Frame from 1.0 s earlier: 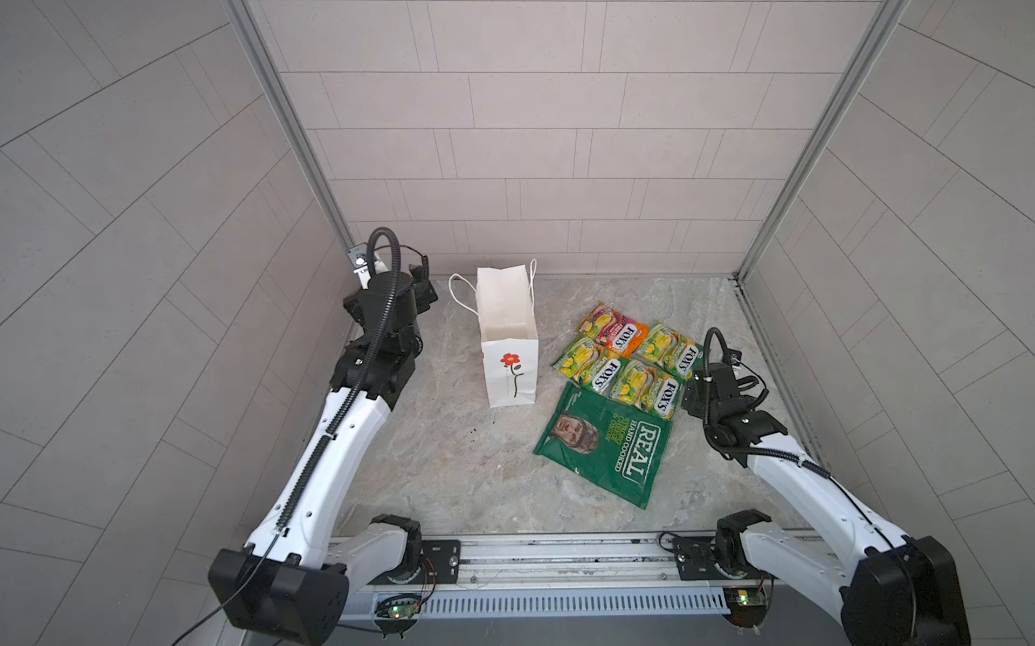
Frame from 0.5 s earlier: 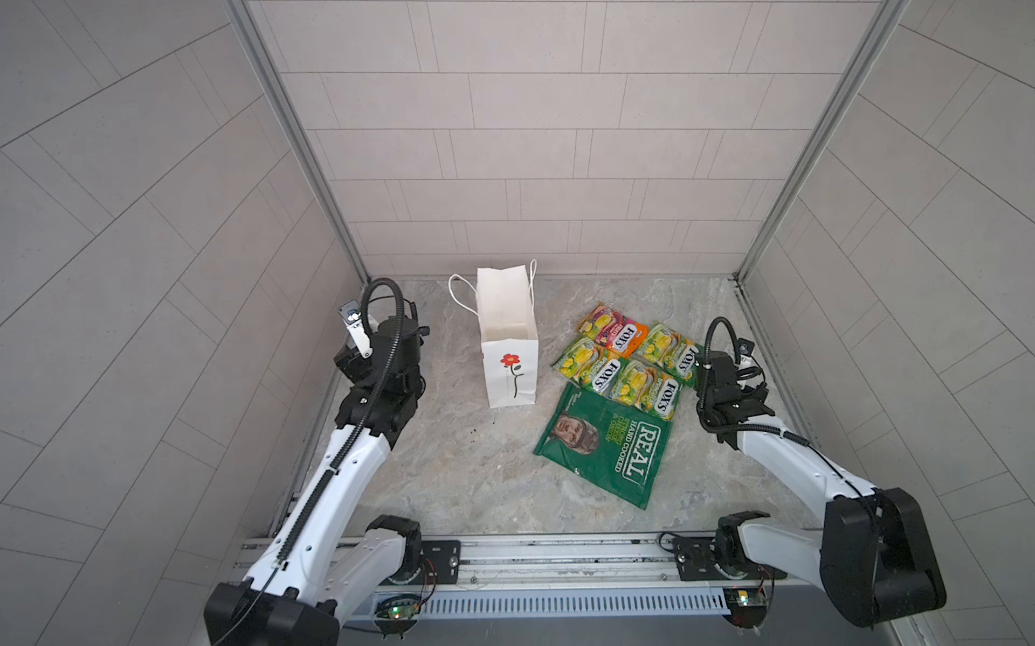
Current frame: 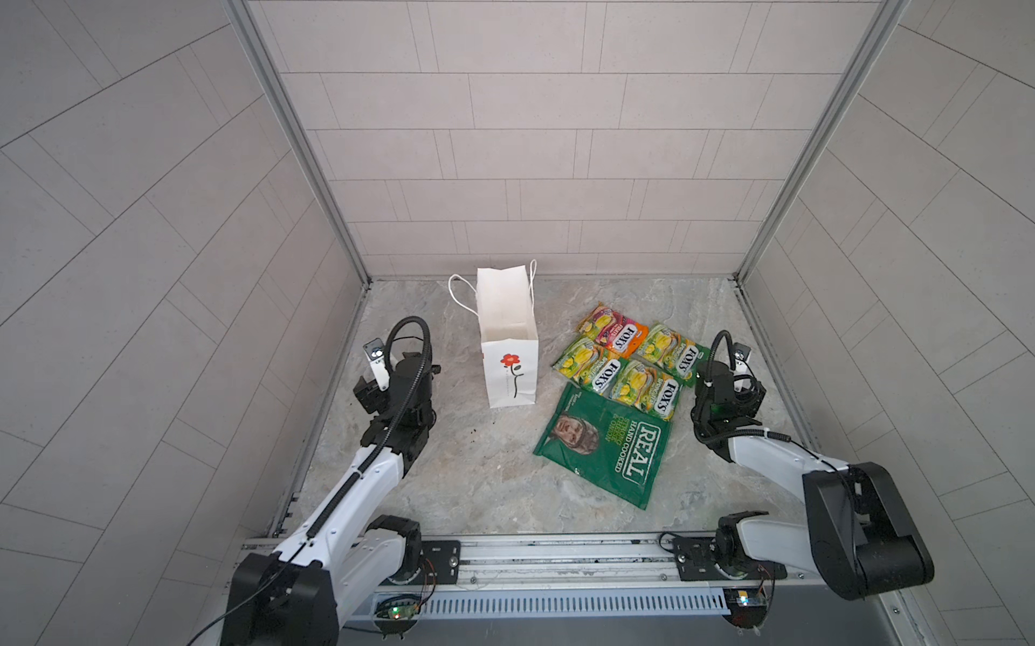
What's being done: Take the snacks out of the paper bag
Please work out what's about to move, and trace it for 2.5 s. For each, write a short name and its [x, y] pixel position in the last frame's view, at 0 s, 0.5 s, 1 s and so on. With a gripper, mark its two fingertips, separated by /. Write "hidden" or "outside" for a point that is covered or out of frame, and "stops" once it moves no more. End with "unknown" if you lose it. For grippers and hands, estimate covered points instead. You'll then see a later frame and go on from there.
left gripper: [385, 381]/[414, 380] [400, 374]/[430, 373] [403, 369]/[436, 367] [406, 367]/[440, 365] stops
right gripper: [703, 378]/[734, 381] [697, 371]/[729, 376] [689, 369]/[722, 374] stops

